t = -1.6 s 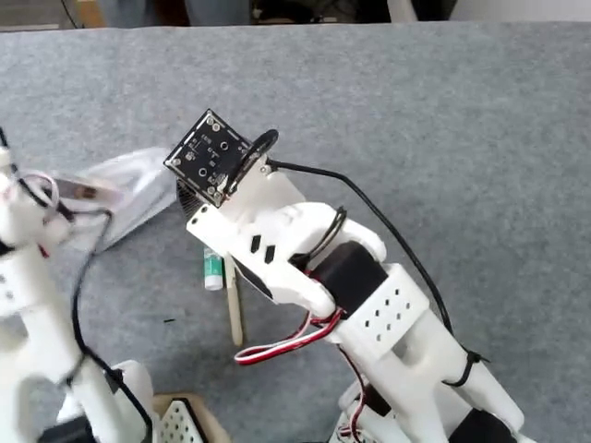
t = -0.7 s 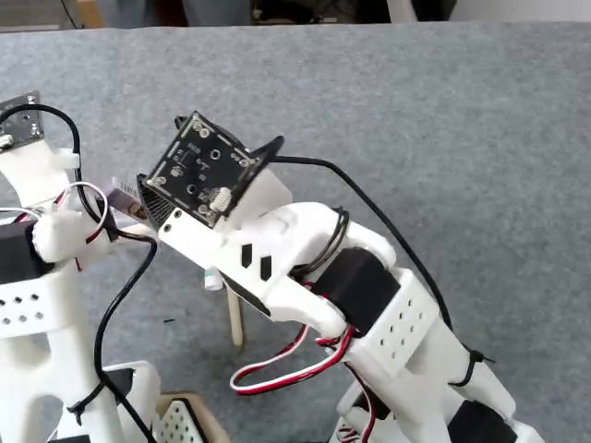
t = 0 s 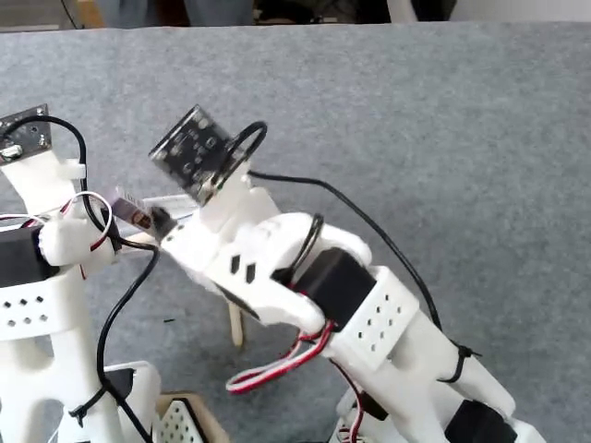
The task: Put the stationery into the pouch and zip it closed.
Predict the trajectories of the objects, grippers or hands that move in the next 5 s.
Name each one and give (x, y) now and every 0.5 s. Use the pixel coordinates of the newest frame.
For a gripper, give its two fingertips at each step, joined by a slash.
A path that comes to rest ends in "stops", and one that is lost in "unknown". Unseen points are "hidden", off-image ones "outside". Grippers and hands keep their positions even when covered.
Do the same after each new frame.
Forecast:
translucent white zipper pouch: (174, 221) (174, 224) (174, 226) (174, 226) (172, 227) (152, 221) (132, 216) (119, 212) (116, 211) (112, 208) (109, 205)
small purple eraser: (134, 210) (134, 211) (134, 211) (131, 210) (139, 231) (124, 228) (109, 226) (99, 224) (97, 223) (95, 221) (93, 219)
left gripper: (111, 246)/(118, 242) (111, 246)/(118, 242) (111, 246)/(118, 242) (111, 246)/(118, 242) (112, 246)/(119, 242) (95, 247)/(102, 243) (78, 248)/(86, 244) (68, 248)/(75, 245) stops
right gripper: (153, 209)/(168, 196) (149, 228)/(164, 211) (145, 247)/(161, 226) (148, 242)/(172, 169) (166, 237)/(190, 163) (184, 233)/(209, 176) (202, 229)/(229, 189) (208, 231)/(237, 203) (203, 239)/(233, 214) (202, 244)/(232, 221) (200, 243)/(231, 222)

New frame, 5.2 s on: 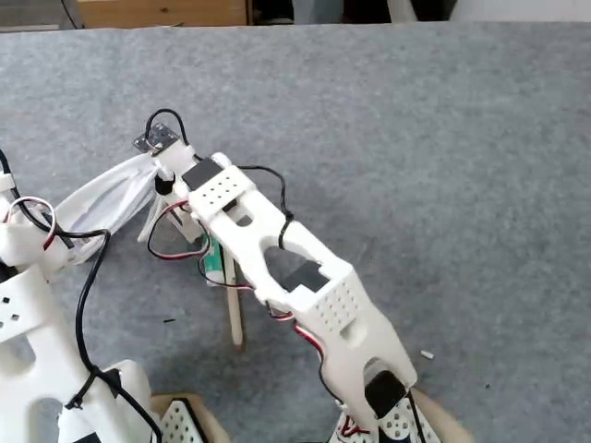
translucent white zipper pouch: (107, 204) (106, 203) (106, 202) (105, 201) (104, 199) (103, 198) (112, 201) (124, 206) (136, 211) (166, 216) (184, 218)
small purple eraser: (92, 219) (92, 219) (92, 218) (92, 217) (91, 216) (91, 214) (97, 219) (104, 224) (112, 230) (138, 232) (157, 233)
green and white glue stick: (212, 252) (216, 259) (218, 259) (218, 256) (216, 250) (214, 244) (248, 218) (291, 187) (334, 156) (332, 161) (293, 176)
beige pen: (232, 287) (235, 288) (236, 288) (244, 288) (258, 287) (271, 286) stops
left gripper: (66, 248)/(73, 245) (65, 248)/(72, 245) (65, 248)/(72, 245) (65, 248)/(72, 245) (65, 248)/(72, 245) (65, 248)/(72, 245) (70, 248)/(77, 245) (76, 248)/(83, 245) (82, 248)/(89, 245) (106, 246)/(114, 242) (121, 243)/(128, 239)
right gripper: (199, 241)/(230, 221) (199, 241)/(235, 221) (203, 243)/(232, 225) (202, 240)/(226, 225) (197, 234)/(218, 221) (192, 228)/(209, 218) (225, 198)/(246, 183) (266, 161)/(294, 141) (308, 124)/(342, 99) (313, 129)/(348, 104) (276, 151)/(306, 124)

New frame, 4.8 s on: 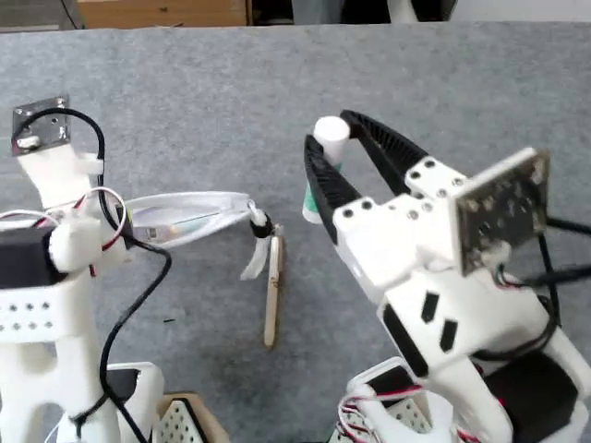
translucent white zipper pouch: (187, 219) (181, 217) (175, 215) (174, 214) (174, 214) (174, 214) (174, 214) (173, 215) (170, 216) (166, 214) (155, 216)
small purple eraser: (157, 233) hidden hidden hidden hidden hidden (139, 228) (139, 228) (139, 230) (137, 231) (128, 234)
green and white glue stick: (324, 170) (246, 185) (169, 200) (149, 191) (144, 176) (147, 174) (151, 174) (153, 183) (145, 227) (143, 233) (135, 235)
left gripper: (124, 244)/(131, 240) (117, 242)/(124, 239) (109, 241)/(117, 237) (108, 241)/(115, 237) (108, 241)/(115, 237) (109, 241)/(116, 237) (109, 241)/(116, 237) (110, 241)/(117, 237) (109, 241)/(116, 237) (107, 242)/(115, 238) (98, 246)/(105, 242)
right gripper: (310, 139)/(344, 114) (224, 170)/(248, 138) (137, 200)/(151, 161) (113, 190)/(127, 152) (105, 171)/(121, 134) (111, 168)/(127, 133) (118, 169)/(135, 136) (128, 169)/(146, 132) (157, 169)/(179, 118) (207, 160)/(234, 115) (284, 217)/(331, 175)

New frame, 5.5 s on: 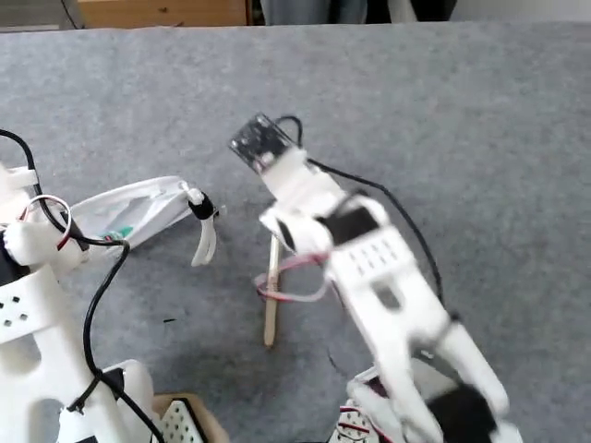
beige pen: (273, 286) (273, 286) (273, 286) (273, 286) (273, 286) (275, 286) (280, 285) (276, 270) (277, 226) (242, 177) (172, 168)
right gripper: (267, 219)/(314, 187) (260, 231)/(305, 209) (258, 247)/(305, 225) (256, 255)/(306, 231) (257, 253)/(304, 228) (261, 254)/(296, 237) (269, 252)/(285, 244) (263, 232)/(278, 227) (264, 190)/(280, 185) (226, 145)/(243, 135) (150, 147)/(168, 128)

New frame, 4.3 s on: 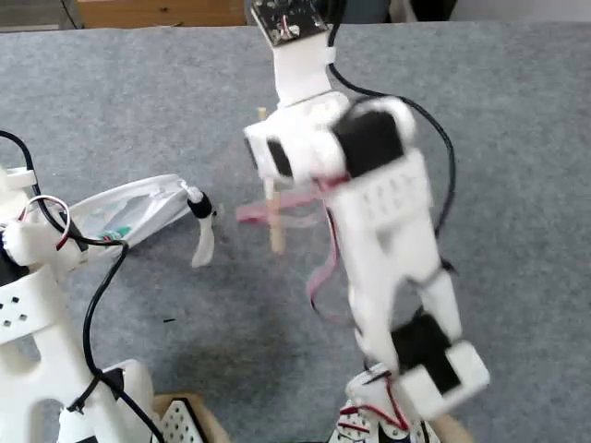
translucent white zipper pouch: (130, 211) (128, 213) (127, 214) (126, 215) (126, 215) (126, 215) (132, 205) (195, 214) (216, 211) (201, 205) (198, 210)
small purple eraser: (106, 234) (104, 235) (103, 237) (102, 237) hidden hidden hidden hidden (171, 192) hidden hidden
green and white glue stick: (114, 235) (112, 237) (110, 239) (109, 240) (109, 240) (109, 240) hidden (203, 220) (189, 209) hidden hidden
beige pen: (270, 181) (200, 172) (130, 162) (94, 166) (101, 183) (100, 214) (101, 221) (164, 222) (182, 211) (164, 204) (160, 210)
left gripper: (78, 248)/(86, 245) (78, 250)/(86, 246) (78, 251)/(86, 247) (78, 252)/(86, 248) (78, 252)/(86, 248) (78, 252)/(86, 248) (75, 241)/(82, 237) (126, 233)/(134, 231) (144, 217)/(152, 214) (131, 210)/(139, 207) (131, 217)/(138, 214)
right gripper: (256, 144)/(273, 138) (181, 146)/(198, 130) (105, 148)/(123, 123) (69, 162)/(86, 132) (80, 182)/(96, 155) (90, 194)/(133, 122) (157, 165)/(227, 66) (272, 167)/(355, 101) (330, 197)/(419, 158) (317, 204)/(393, 174) (287, 201)/(341, 177)

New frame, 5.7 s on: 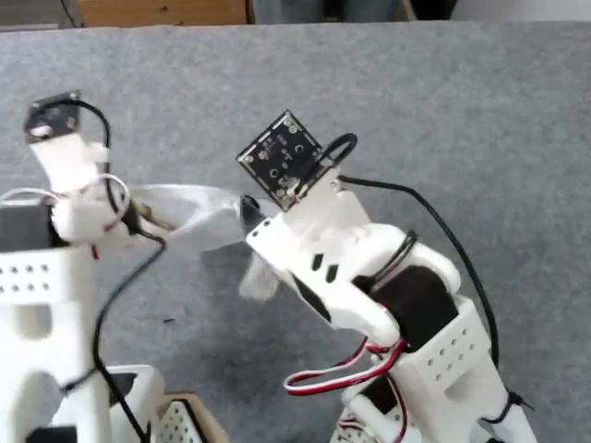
translucent white zipper pouch: (194, 218) (213, 236) (220, 240) (217, 233) (206, 215) (212, 220) (218, 225) (219, 223) (217, 211) (217, 204) (218, 202)
small purple eraser: hidden (183, 222) (186, 222) (186, 218) (181, 203) (183, 209) (186, 216) (186, 218) (181, 217) stops
beige pen: (155, 218) (204, 242) (226, 250) (223, 246) (211, 238) hidden hidden hidden hidden hidden hidden
left gripper: (129, 227)/(137, 224) (149, 235)/(156, 234) (154, 236)/(162, 236) (153, 234)/(161, 234) (150, 232)/(157, 231) (152, 234)/(159, 234) stops
right gripper: (246, 197)/(267, 181) (273, 216)/(295, 201) (258, 262)/(275, 241) (252, 271)/(271, 247) (234, 256)/(253, 230) (245, 258)/(275, 210) (257, 260)/(297, 190) (253, 268)/(286, 189) (241, 263)/(261, 177) (245, 249)/(263, 164) (249, 244)/(267, 161)

